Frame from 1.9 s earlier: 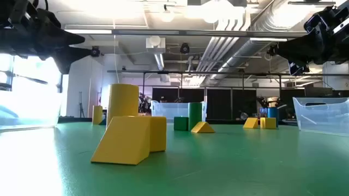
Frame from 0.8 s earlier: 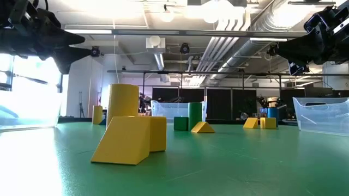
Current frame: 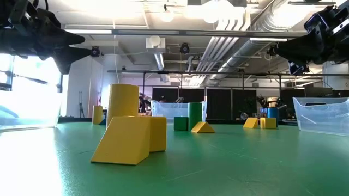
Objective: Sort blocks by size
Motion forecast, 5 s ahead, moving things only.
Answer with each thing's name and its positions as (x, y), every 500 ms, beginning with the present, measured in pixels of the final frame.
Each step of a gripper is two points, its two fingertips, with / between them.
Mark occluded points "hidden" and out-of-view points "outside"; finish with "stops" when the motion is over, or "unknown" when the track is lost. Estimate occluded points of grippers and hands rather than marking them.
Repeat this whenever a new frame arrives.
robot's left gripper: (91, 52)/(85, 41) (92, 49)/(86, 39) (93, 47)/(88, 35) (94, 52)/(93, 43) stops
robot's right gripper: (276, 49)/(274, 52) (278, 21)/(275, 26) (260, 39)/(259, 43) (251, 36)/(253, 38) (257, 67)/(263, 68) (265, 100)/(273, 99) (267, 110)/(274, 108) (272, 123)/(279, 120) (271, 121)/(277, 119) (271, 113)/(277, 111) (271, 113)/(275, 112)

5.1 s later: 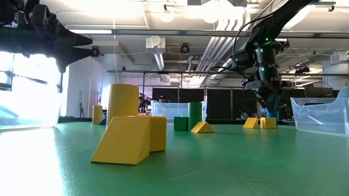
blue cylinder: (272, 117) (269, 78) (312, 70) (315, 106) (318, 114) (321, 117) stops
robot's left gripper: (94, 52)/(93, 43) (94, 48)/(93, 39) (94, 47)/(93, 38) (94, 44)/(93, 35) (94, 43)/(93, 34) (94, 43)/(93, 34) (94, 43)/(93, 34) (94, 38)/(91, 28) (98, 23)/(94, 12) (134, 22)/(133, 11) (159, 24)/(159, 15)
robot's right gripper: (271, 112)/(276, 111) (270, 71)/(274, 71) (318, 62)/(320, 64) (317, 98)/(320, 97) (320, 108)/(323, 106) (324, 109)/(328, 107) (307, 84)/(312, 83) (229, 55)/(232, 59) (206, 57)/(209, 63) (191, 57)/(193, 62) (191, 58)/(192, 62)

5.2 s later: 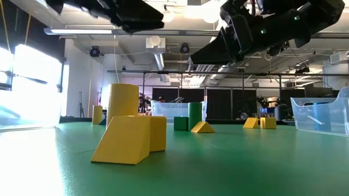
robot's left gripper: (165, 26)/(165, 20) (172, 34)/(169, 31) (185, 38)/(184, 32) (208, 29)/(212, 19) (207, 26)/(213, 15) (201, 31)/(209, 26) (197, 42)/(204, 41) (197, 44)/(204, 43) stops
robot's right gripper: (191, 59)/(192, 62) (191, 58)/(193, 65) (195, 63)/(198, 73) (199, 61)/(202, 71) (230, 43)/(229, 50) outside outside outside outside outside outside

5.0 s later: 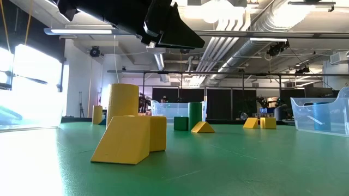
yellow cube: hidden (347, 8) (293, 15) (235, 10) (219, 2) (218, 1) hidden hidden hidden (26, 111) (30, 115)
robot's left gripper: (196, 46)/(204, 44) (204, 35)/(209, 34) outside/(218, 7) outside/(223, 2) outside/(228, 11) outside/(221, 4) (179, 11)/(182, 19) (133, 50)/(136, 48) (19, 90)/(23, 93) (19, 113)/(23, 117) (41, 90)/(45, 89)
robot's right gripper: outside outside (279, 33)/(269, 44) (226, 4)/(219, 18) outside/(202, 8) outside/(201, 10) (195, 35)/(194, 49) (197, 28)/(195, 43) (201, 32)/(198, 46) stops

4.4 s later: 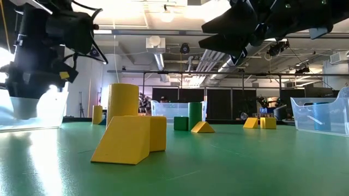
yellow cube: (25, 111) (29, 114) (33, 118) (35, 120) stops
yellow triangular block: (124, 141) (124, 141) (124, 141) (124, 141) (124, 141) (124, 141) (129, 141) (132, 141) (136, 141) (137, 142) (139, 140)
robot's left gripper: (18, 113)/(22, 116) (25, 99)/(29, 102) (105, 38)/(102, 22) outside outside outside/(36, 186) (109, 144)/(162, 123) (104, 144)/(149, 134) (119, 146)/(161, 137) (132, 149)/(170, 142) (134, 153)/(160, 149)
robot's right gripper: (202, 31)/(199, 45) (202, 32)/(199, 46) (201, 34)/(199, 48) (200, 36)/(198, 47) (201, 35)/(197, 44) (206, 30)/(199, 40) (210, 30)/(201, 40) stops

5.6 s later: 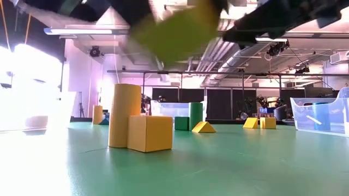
yellow triangular block: (174, 34) (183, 54) (178, 78) (170, 106) (169, 116) stops
robot's left gripper: (183, 48)/(220, 23) (177, 36)/(185, 33) (181, 86)/(184, 87) (172, 107)/(175, 108) (173, 106)/(178, 106) (180, 66)/(187, 67) (163, 64)/(172, 62) (135, 85)/(145, 85) (109, 90)/(119, 90) (105, 102)/(113, 104) (100, 119)/(106, 122)
robot's right gripper: (236, 27)/(224, 38) (258, 40)/(247, 45) (254, 72)/(249, 72) (233, 61)/(235, 60) (231, 63)/(235, 64) (229, 62)/(232, 65) (229, 68)/(231, 73) (220, 78)/(222, 82) (218, 79)/(221, 83) (213, 67)/(215, 72) (214, 68)/(215, 73)

